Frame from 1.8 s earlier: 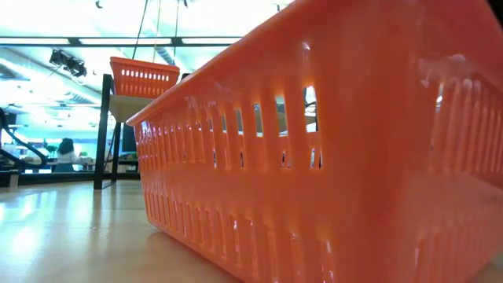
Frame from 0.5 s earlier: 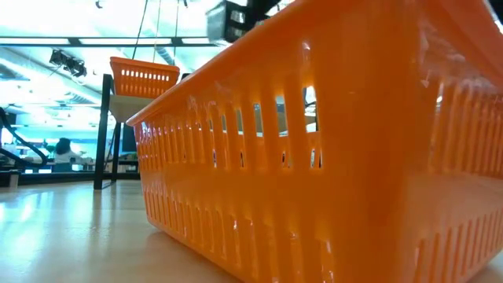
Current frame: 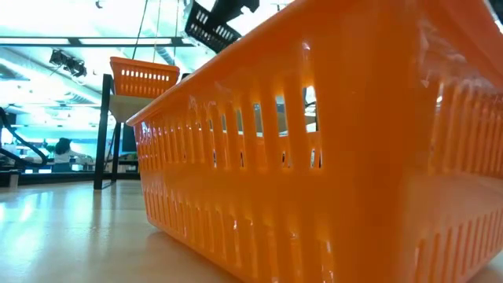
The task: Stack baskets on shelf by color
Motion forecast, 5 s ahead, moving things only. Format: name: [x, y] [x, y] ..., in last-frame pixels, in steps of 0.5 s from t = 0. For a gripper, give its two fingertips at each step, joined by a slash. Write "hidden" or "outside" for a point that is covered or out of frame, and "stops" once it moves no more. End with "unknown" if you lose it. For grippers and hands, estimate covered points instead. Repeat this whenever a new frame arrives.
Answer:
black perforated basket: [212, 30] [204, 49] [209, 57] [205, 62] [209, 72] [208, 75] [208, 78] hidden hidden hidden hidden
robot's right gripper: [203, 18]/[203, 18] [203, 37]/[203, 37] [208, 49]/[208, 49] [209, 50]/[208, 49] [212, 54]/[212, 53] [217, 69]/[216, 68] [215, 62]/[215, 61] [214, 60]/[213, 57] [212, 58]/[211, 54] [252, 54]/[252, 58] outside

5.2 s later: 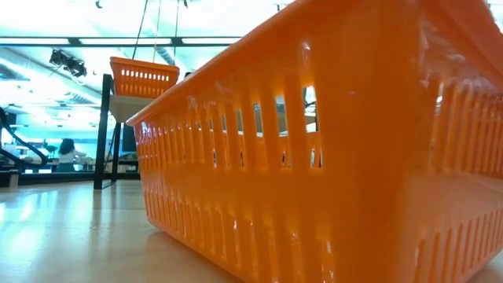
gray plastic basket: hidden hidden hidden hidden hidden hidden [308, 22] [274, 20] [266, 16] [268, 26] [270, 40]
robot's right gripper: outside outside outside outside outside outside outside [322, 14]/[321, 14] [296, 26]/[296, 26] [275, 31]/[275, 31] [278, 46]/[278, 46]

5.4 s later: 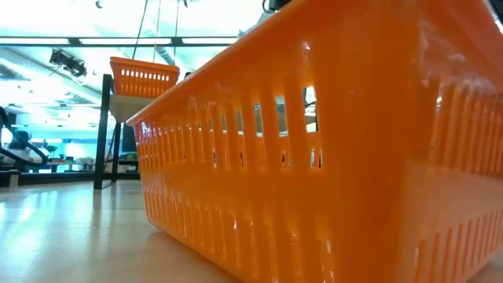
gray plastic basket: [272, 50] [276, 51] [277, 55] [277, 68] [276, 76] [276, 81] [275, 85] stops
robot's right gripper: [284, 50]/[284, 50] [285, 52]/[284, 52] [283, 52]/[281, 53] [286, 62]/[282, 62] [289, 63]/[284, 63] [290, 60]/[285, 62] [296, 36]/[287, 37] [298, 36]/[292, 35] [299, 45]/[294, 44] [289, 52]/[286, 51] [291, 55]/[288, 54]

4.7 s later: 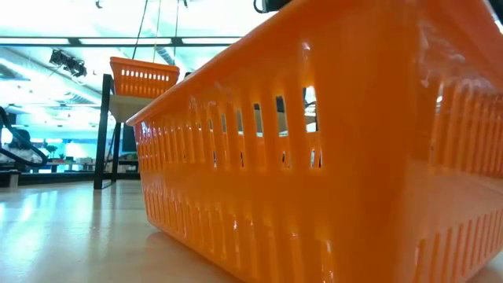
orange slotted basket: [333, 145] [333, 145] [333, 145] [333, 145] [333, 145] [333, 145] [333, 145] [223, 99] [119, 152] [94, 168] [93, 168]
robot's left gripper: outside outside outside outside outside outside outside [189, 153]/[189, 151] [121, 189]/[121, 189] [89, 165]/[88, 166] [28, 48]/[5, 42]
robot's right gripper: [289, 54]/[286, 53] [290, 45]/[286, 45] outside outside outside outside/[388, 7] outside/[426, 16] outside/[419, 17] outside/[417, 13] stops

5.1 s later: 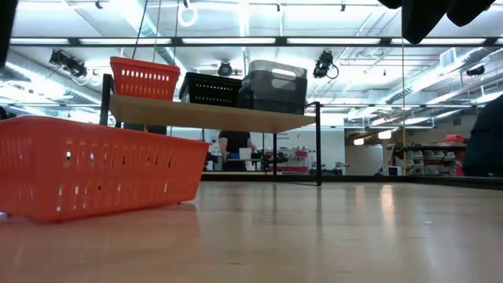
orange slotted basket: [93, 168] [93, 168] [93, 168] [90, 138] [138, 29] [170, 14] [131, 38] [136, 36] [141, 33] [143, 39] [144, 47]
robot's left gripper: [1, 69]/outside [42, 112]/outside [39, 156]/outside [14, 165]/[12, 165] outside outside [122, 32]/[122, 31] [128, 46]/[128, 46] [142, 23]/[142, 23] [150, 34]/[150, 34] [150, 51]/[150, 50]
robot's right gripper: outside/[414, 9] outside/[413, 9] outside/[410, 4] outside/[409, 2] outside/[330, 14] outside/[296, 0] [232, 42]/[232, 49] [222, 81]/[225, 84] [221, 113]/[225, 115] stops

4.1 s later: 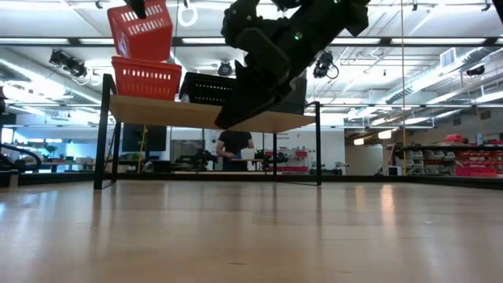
orange slotted basket: [141, 33] [143, 41] [145, 49] [145, 56] [141, 59] [141, 65] [141, 72] stops
robot's left gripper: [143, 18]/[143, 18] [153, 39]/[153, 39] [150, 48]/[150, 48] [140, 54]/[140, 54] [137, 55]/[137, 53] [140, 52]/[141, 49] [140, 53]/[142, 49] [141, 49]/[140, 46] [138, 61]/[136, 56] [123, 87]/[124, 85] [123, 85]/[123, 84]

